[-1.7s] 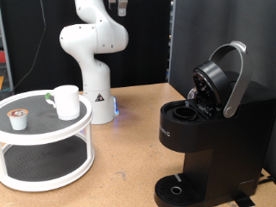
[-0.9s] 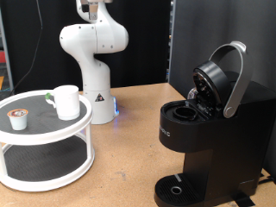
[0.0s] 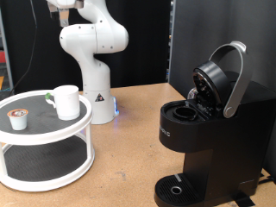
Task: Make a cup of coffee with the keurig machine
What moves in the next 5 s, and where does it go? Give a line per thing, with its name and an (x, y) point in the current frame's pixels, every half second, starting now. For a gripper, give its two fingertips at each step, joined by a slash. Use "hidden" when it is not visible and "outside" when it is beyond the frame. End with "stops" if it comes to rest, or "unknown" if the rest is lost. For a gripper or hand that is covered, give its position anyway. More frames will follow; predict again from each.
robot gripper: (64, 26)/(55, 19) (47, 29)/(42, 22) (30, 32)/(29, 25) (12, 41)/(15, 33) (3, 51)/(7, 43) (8, 60)/(10, 50) (10, 81)/(13, 70) (11, 99)/(14, 87) (14, 111)/(17, 98) (17, 119)/(20, 106) (18, 121)/(20, 111)

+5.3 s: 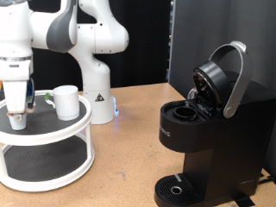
white coffee pod with orange rim: (18, 120) (18, 113) (11, 88) (32, 88) (53, 87) (82, 85) (99, 83) (123, 80) (135, 79) (151, 77) (162, 73)
robot gripper: (18, 120)/(19, 114) (18, 113)/(19, 107) (11, 87)/(13, 81) (31, 86)/(33, 81) (51, 85)/(53, 80) (81, 84)/(82, 79) (98, 81)/(97, 77) (123, 78)/(120, 74) (137, 77)/(131, 73) (154, 75)/(146, 71) (167, 71)/(156, 67)

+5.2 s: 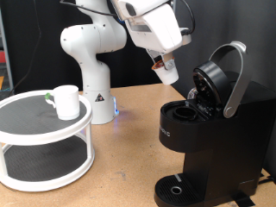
white coffee pod with orange rim: (166, 72) (171, 78) (179, 85) (182, 93) (183, 102) (185, 110) stops
robot gripper: (170, 69)/(160, 65) (176, 75)/(164, 71) (185, 83)/(172, 78) (188, 92)/(175, 87) (190, 101)/(177, 95) (191, 111)/(178, 104) (195, 115)/(177, 104) (194, 112)/(175, 100) (188, 99)/(170, 88) (181, 85)/(166, 75) (184, 60)/(168, 53)

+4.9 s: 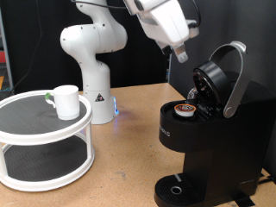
black Keurig lid with silver handle: (221, 80) (221, 80) (221, 80) (221, 80) (221, 80) (221, 80) (220, 80) (215, 80) (208, 88) (202, 96) (196, 104)
robot gripper: (184, 61)/(168, 53) (186, 56)/(170, 50) (216, 47)/(195, 43) (232, 43)/(214, 40) (244, 39)/(231, 38) (245, 39)/(239, 39) (245, 45)/(239, 44) (233, 42)/(228, 42) (208, 61)/(203, 60) (184, 84)/(179, 82) (160, 107)/(156, 105)

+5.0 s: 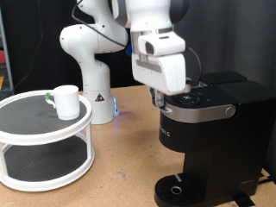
robot gripper: (160, 107)/(156, 105) (154, 119)/(150, 118) (155, 120)/(151, 119) (154, 107)/(150, 105) (154, 94)/(150, 92) (143, 83)/(139, 82) (132, 73)/(129, 71) (125, 65)/(125, 64) (123, 66)/(124, 63) (116, 66)/(119, 60) (108, 60)/(112, 55)

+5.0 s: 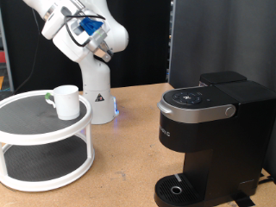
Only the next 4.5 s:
robot gripper: (108, 60)/(112, 55) (96, 53)/(99, 48) (85, 49)/(88, 44) (73, 48)/(76, 43) (62, 48)/(64, 43) (55, 51)/(58, 47) (53, 57)/(55, 53) (50, 65)/(53, 61) (47, 78)/(52, 72) (44, 88)/(50, 81)

